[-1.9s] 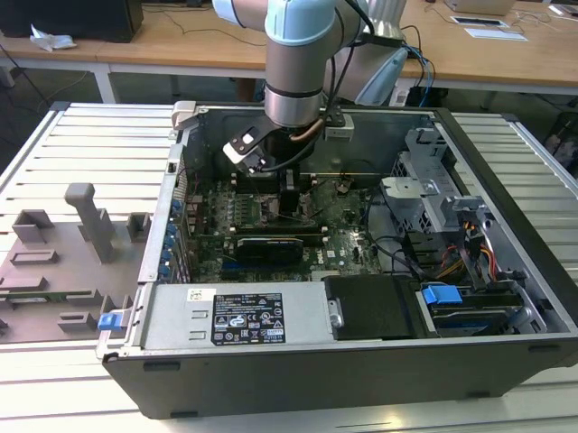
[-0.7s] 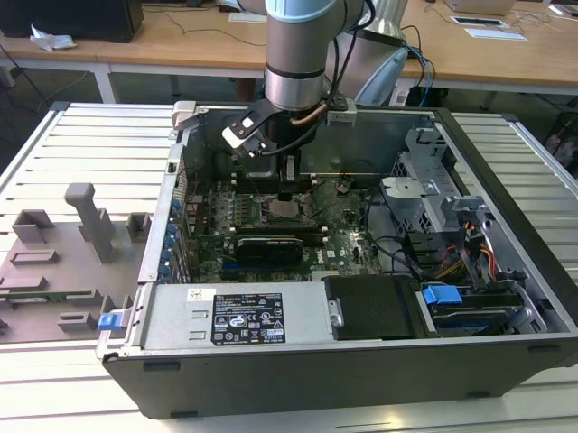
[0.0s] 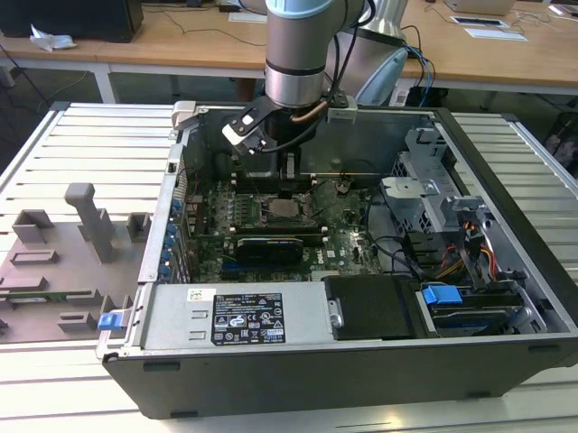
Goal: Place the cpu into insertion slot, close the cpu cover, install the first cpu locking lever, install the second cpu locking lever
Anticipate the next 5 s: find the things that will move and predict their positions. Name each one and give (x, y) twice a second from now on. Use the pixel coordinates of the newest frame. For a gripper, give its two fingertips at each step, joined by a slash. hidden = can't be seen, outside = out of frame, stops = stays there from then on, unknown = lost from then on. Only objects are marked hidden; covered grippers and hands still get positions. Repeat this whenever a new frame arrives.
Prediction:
gripper: (285, 198)/(285, 198) (285, 195)/(285, 195) (286, 192)/(286, 192) (286, 188)/(286, 188) (286, 183)/(286, 183) (287, 176)/(287, 176) (287, 173)/(287, 173) (287, 173)/(287, 173) (288, 173)/(288, 173) (297, 173)/(297, 173) (313, 173)/(313, 173)

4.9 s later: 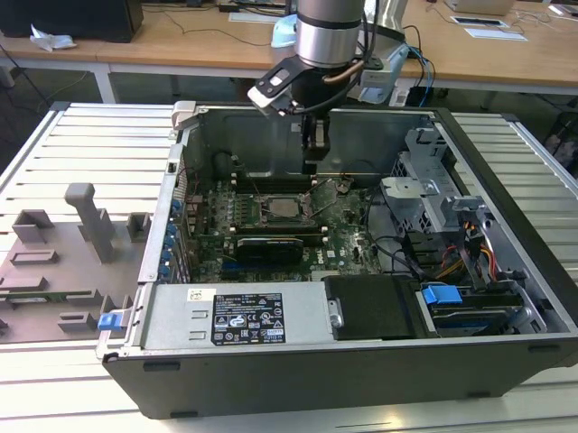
metal CPU cover frame: (320, 198) (320, 198) (320, 198) (320, 198) (320, 198) (320, 198) (317, 196) (314, 195) (311, 194) stops
gripper: (310, 173)/(310, 173) (330, 173)/(330, 173) (349, 173)/(349, 173) (350, 177)/(350, 177) (349, 183)/(349, 183) (346, 189)/(346, 189) (337, 191)/(337, 190) (333, 191)/(333, 190) stops

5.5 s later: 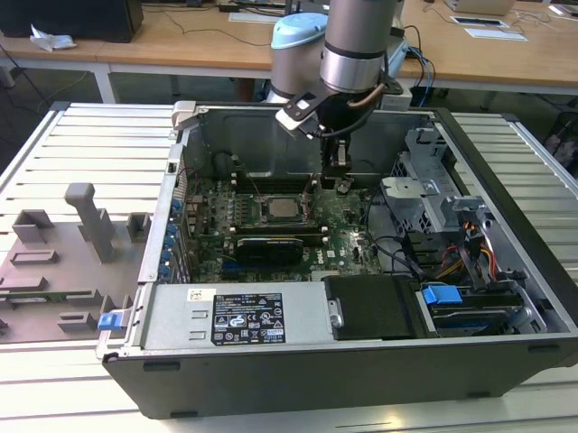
metal CPU cover frame: (308, 193) (303, 197) (297, 200) (292, 204) (287, 207) stops
gripper: (326, 187)/(326, 187) (322, 187)/(322, 187) (314, 187)/(314, 187) (310, 187)/(310, 187) (307, 187)/(307, 187) (302, 187)/(302, 187) (299, 187)/(299, 187) (295, 187)/(295, 187) (293, 187)/(293, 187) (289, 187)/(289, 187) (286, 187)/(286, 187)

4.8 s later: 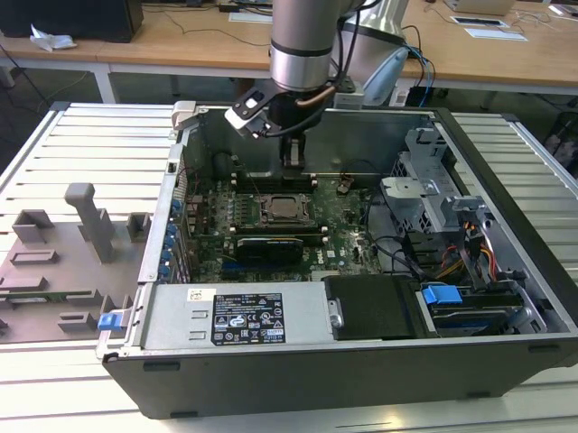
gripper: (287, 187)/(287, 187) (284, 187)/(284, 187) (279, 188)/(279, 187) (270, 190)/(269, 190) (266, 198)/(266, 198) (267, 203)/(267, 203) (267, 207)/(267, 207) (267, 205)/(267, 205) (275, 203)/(275, 203) (290, 204)/(290, 203) (291, 196)/(291, 195)

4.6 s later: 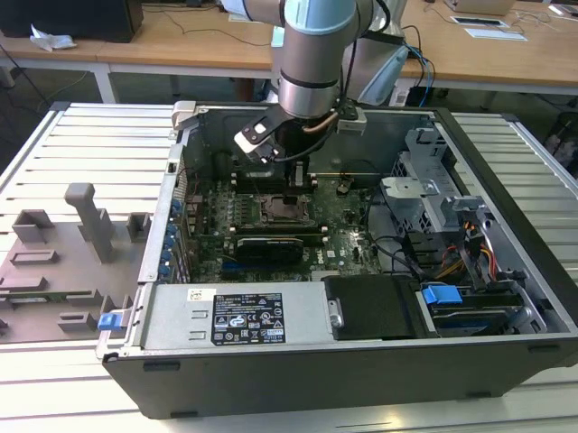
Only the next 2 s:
gripper: (290, 203)/(290, 203) (291, 192)/(291, 192) (293, 177)/(293, 176) stops

